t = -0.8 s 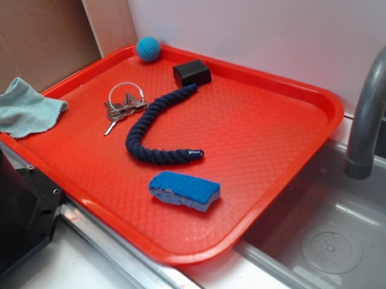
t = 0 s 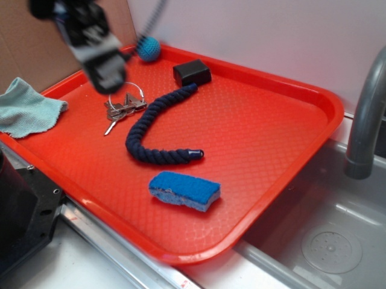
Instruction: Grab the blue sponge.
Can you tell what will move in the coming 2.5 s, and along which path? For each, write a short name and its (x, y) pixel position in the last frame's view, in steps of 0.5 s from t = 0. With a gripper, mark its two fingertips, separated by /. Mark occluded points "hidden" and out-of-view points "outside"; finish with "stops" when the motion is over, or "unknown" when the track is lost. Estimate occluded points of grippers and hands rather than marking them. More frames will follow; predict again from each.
blue sponge: (185, 191) (185, 191) (185, 191) (179, 192) (176, 187) (173, 183)
navy blue rope: (159, 128) (159, 128) (159, 128) (148, 130) stops
robot's right gripper: (85, 44)/(109, 75) (178, 111)/(185, 156) (206, 155)/(209, 198) (166, 175)/(156, 218) (182, 184)/(176, 227) (205, 180)/(206, 211)

